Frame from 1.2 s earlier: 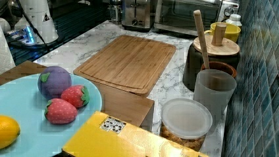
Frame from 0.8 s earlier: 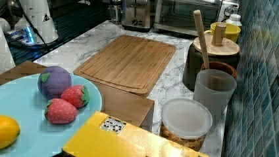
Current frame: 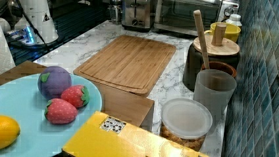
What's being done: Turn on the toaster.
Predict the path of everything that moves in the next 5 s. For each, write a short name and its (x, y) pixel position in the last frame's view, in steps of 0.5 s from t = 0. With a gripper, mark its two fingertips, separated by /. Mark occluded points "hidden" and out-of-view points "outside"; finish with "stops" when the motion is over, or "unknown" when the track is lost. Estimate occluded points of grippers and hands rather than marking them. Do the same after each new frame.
toaster lever: (135, 5) (135, 5) (135, 5) (135, 5) (135, 5) (135, 6) (135, 8) (134, 13) (134, 16) stops
black robot gripper: outside outside outside outside outside (132, 4)/(135, 4) (132, 8)/(135, 8) (132, 12)/(135, 12) (133, 16)/(136, 16) stops

